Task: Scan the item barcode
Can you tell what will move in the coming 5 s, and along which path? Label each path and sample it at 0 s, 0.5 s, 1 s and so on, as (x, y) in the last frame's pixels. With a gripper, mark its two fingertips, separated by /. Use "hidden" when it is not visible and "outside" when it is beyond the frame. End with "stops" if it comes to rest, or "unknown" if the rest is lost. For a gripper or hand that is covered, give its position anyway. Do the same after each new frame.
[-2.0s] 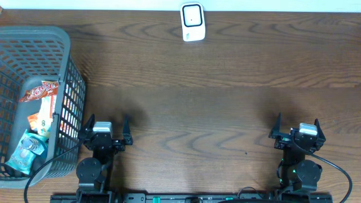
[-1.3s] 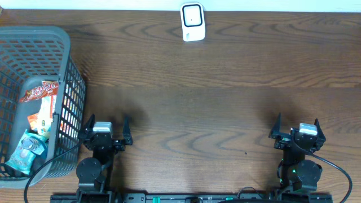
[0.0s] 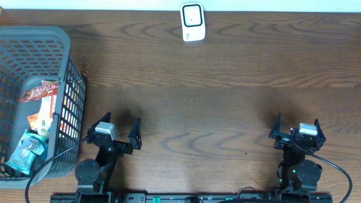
blue mouthwash bottle: (34, 145) (34, 145) hidden hidden (34, 145) (34, 145) (34, 145) (34, 145) (35, 145) (32, 136) (67, 118)
robot's left gripper: (110, 113)/(138, 119) (105, 102)/(135, 112) (106, 86)/(137, 92) (28, 65)/(65, 44) outside/(7, 97) (4, 154)/(23, 121) (8, 161)/(26, 130) (34, 162)/(48, 135) (38, 152)/(45, 140) (29, 147)/(35, 134) outside

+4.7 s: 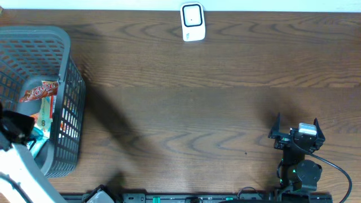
blue mouthwash bottle: (30, 133) (91, 108) (152, 83) (194, 89) (207, 97) (214, 97) (210, 100) (201, 105) stops
robot's left gripper: (13, 140)/(19, 126) (9, 84)/(11, 70) (127, 67)/(136, 60) (186, 88)/(196, 84) (204, 93)/(214, 91) (204, 93)/(216, 91) (194, 101)/(216, 98) (171, 88)/(197, 85) (82, 57)/(113, 41) (20, 131)/(25, 97) (40, 160)/(37, 132)

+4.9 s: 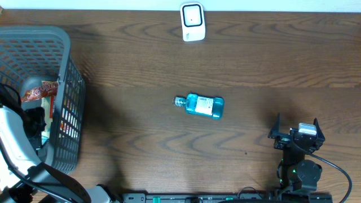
robot's left gripper: (40, 154)/(40, 126) (41, 173)/(31, 149) (38, 173)/(25, 149) (39, 170)/(30, 156) (23, 156)/(23, 155) outside (34, 162)/(25, 139) (36, 170)/(30, 160) (30, 161)/(29, 160) outside (13, 148)/(0, 120)

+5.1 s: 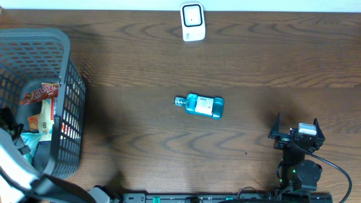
mint green wipes pack: (26, 151) (26, 151) (26, 149) (25, 145) (28, 148) (28, 149) (27, 149) (23, 131) (15, 107) (17, 81) (81, 74)
robot's left gripper: (17, 150)/(5, 124) (33, 160)/(25, 143) (30, 157)/(27, 153) (24, 150)/(23, 149) (8, 144)/(1, 126) (35, 160)/(26, 144) (26, 157)/(26, 156) (21, 140)/(21, 139) (17, 116)/(16, 115) (2, 90)/(2, 89) (94, 60)/(95, 59)

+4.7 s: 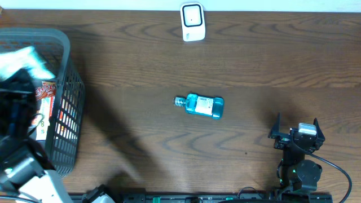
mint green wipes pack: (23, 65) (133, 81) (161, 113) (162, 121) stops
red candy bar: (38, 94) (38, 94) (38, 94) (38, 94) (38, 94) (38, 94) (38, 94) (38, 94) (30, 73) (99, 62) (198, 81)
robot's left gripper: (25, 71)/(25, 70) (142, 81)/(142, 80) (155, 102)/(156, 101) (140, 84)/(167, 75) (14, 89)/(33, 58) (37, 108)/(33, 80) (52, 109)/(47, 83) (52, 97)/(52, 96) (25, 74)/(25, 73) (91, 52)/(91, 51) (211, 65)/(212, 64)

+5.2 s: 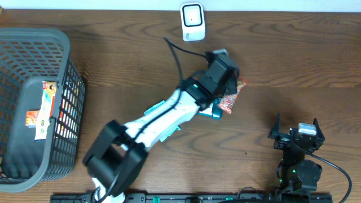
red candy bar: (233, 96) (238, 97) stops
yellow and white snack bag: (47, 111) (47, 111) (47, 111) (47, 111) (47, 111) (47, 110) (47, 109) (45, 106) stops
robot's left gripper: (229, 78)/(230, 78) (219, 86)/(236, 86) (101, 31)/(130, 19) (14, 110)/(22, 77) (28, 111)/(47, 89) (44, 110)/(58, 99) (52, 101)/(55, 99) (14, 76)/(14, 75) (23, 118)/(34, 101) (37, 125)/(46, 111) (12, 111)/(33, 90)

